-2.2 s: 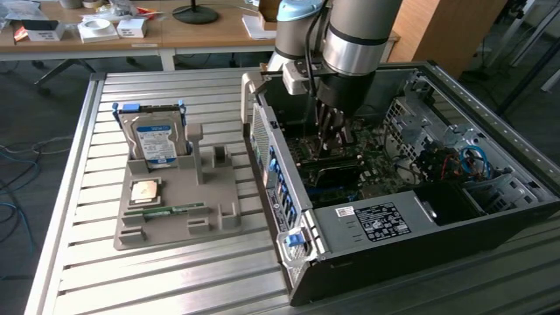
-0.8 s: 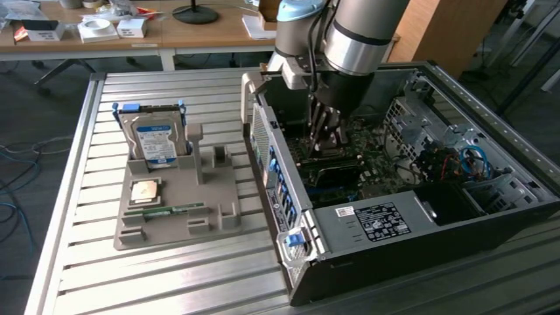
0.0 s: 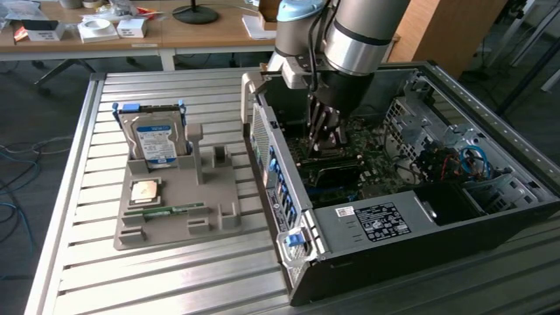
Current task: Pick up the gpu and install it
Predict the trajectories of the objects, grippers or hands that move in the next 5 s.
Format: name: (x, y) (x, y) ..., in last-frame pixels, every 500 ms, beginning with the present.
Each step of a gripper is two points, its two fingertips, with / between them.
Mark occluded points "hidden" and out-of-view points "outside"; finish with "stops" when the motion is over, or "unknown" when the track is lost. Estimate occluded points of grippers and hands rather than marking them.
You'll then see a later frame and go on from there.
gripper: (313, 156)/(313, 156) (312, 156)/(312, 156) (304, 159)/(304, 160) (303, 161)/(303, 161) (301, 162)/(301, 162) (299, 162)/(299, 162) (297, 162)/(297, 163) (294, 163)/(294, 164) stops

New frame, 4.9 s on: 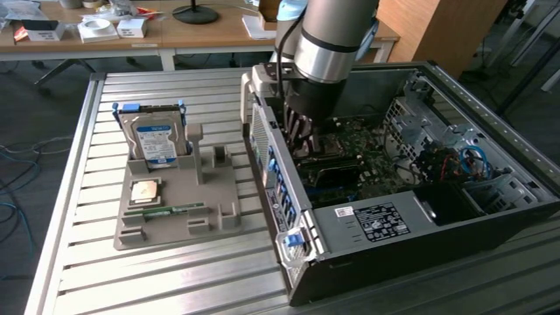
gripper: (291, 164)/(291, 164) (290, 164)/(291, 165) (291, 165)/(291, 165) (291, 165)/(291, 166) (294, 165)/(295, 165) (298, 164)/(298, 165) (302, 164)/(302, 164) (306, 163)/(306, 163) (310, 162)/(310, 162) (316, 161)/(316, 161) (321, 160)/(321, 161)

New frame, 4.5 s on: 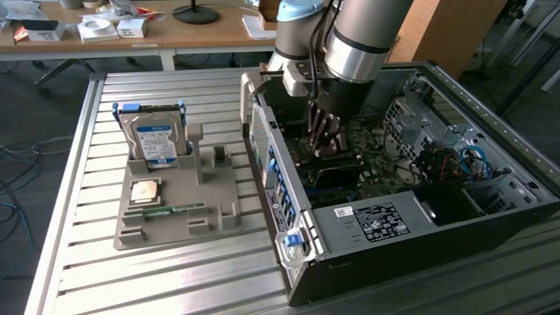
gripper: (316, 161)/(316, 161) (321, 160)/(321, 161) (324, 160)/(324, 160) (326, 160)/(326, 160) (331, 159)/(332, 159) (332, 159)/(332, 159) stops

